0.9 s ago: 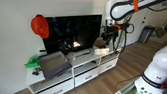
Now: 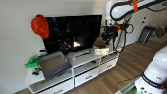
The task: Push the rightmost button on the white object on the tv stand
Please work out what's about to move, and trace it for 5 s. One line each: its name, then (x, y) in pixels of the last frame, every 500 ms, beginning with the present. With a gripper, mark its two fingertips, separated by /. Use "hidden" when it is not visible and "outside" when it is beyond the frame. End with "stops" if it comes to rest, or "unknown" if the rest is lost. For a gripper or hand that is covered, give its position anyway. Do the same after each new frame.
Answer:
gripper: (114, 41)/(106, 44) (106, 44)/(100, 45) (98, 45)/(92, 46) (94, 48)/(88, 48) (94, 48)/(88, 48) (94, 49)/(89, 49) (93, 52)/(90, 52) (90, 53)/(90, 53) (90, 53)/(90, 53) stops

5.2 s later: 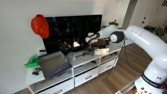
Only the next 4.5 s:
gripper: (89, 54)/(89, 54) (89, 54)/(89, 54) (89, 54)/(89, 54) (89, 54)/(89, 54) (89, 54)/(89, 54) (89, 54)/(89, 54) (89, 53)/(89, 53) (87, 50)/(86, 50) (87, 47)/(84, 48) (89, 47)/(85, 49)

